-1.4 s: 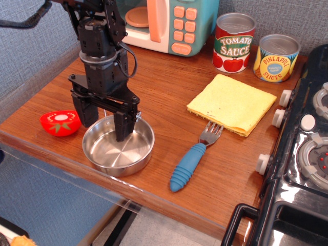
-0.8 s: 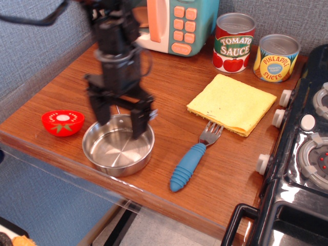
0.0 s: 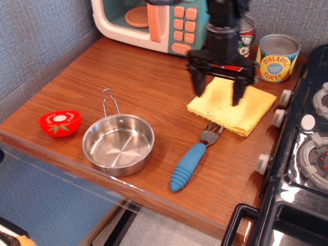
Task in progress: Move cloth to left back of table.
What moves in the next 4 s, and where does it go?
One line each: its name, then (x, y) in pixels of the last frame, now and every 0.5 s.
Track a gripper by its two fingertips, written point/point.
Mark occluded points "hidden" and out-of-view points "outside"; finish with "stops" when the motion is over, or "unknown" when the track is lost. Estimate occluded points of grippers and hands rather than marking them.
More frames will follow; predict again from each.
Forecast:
yellow folded cloth: (232, 105) (232, 105) (232, 105) (208, 98) (184, 91) (161, 85) (147, 82) (136, 79) (134, 79)
black robot gripper: (199, 96)/(235, 105) (205, 101)/(240, 111) (211, 105)/(244, 116) (188, 99)/(220, 109) (165, 92)/(196, 101) (141, 85)/(172, 94) (125, 78)/(155, 86) (111, 70)/(139, 79) (109, 66)/(137, 74)

